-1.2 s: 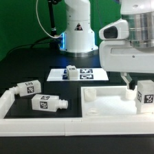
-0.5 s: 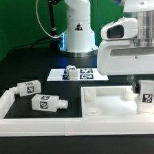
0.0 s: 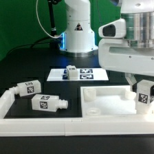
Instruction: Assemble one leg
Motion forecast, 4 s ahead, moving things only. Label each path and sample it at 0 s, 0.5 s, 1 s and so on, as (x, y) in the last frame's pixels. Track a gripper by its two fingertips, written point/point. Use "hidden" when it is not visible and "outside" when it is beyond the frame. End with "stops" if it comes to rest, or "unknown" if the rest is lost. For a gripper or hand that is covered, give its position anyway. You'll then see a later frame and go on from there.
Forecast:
gripper: (139, 92)/(151, 95) (142, 90)/(147, 95) (137, 90)/outside (132, 93)/outside (140, 95)/outside (141, 93)/(153, 96) (144, 92)/(151, 97) (147, 92)/(149, 98) (148, 92)/(148, 99)

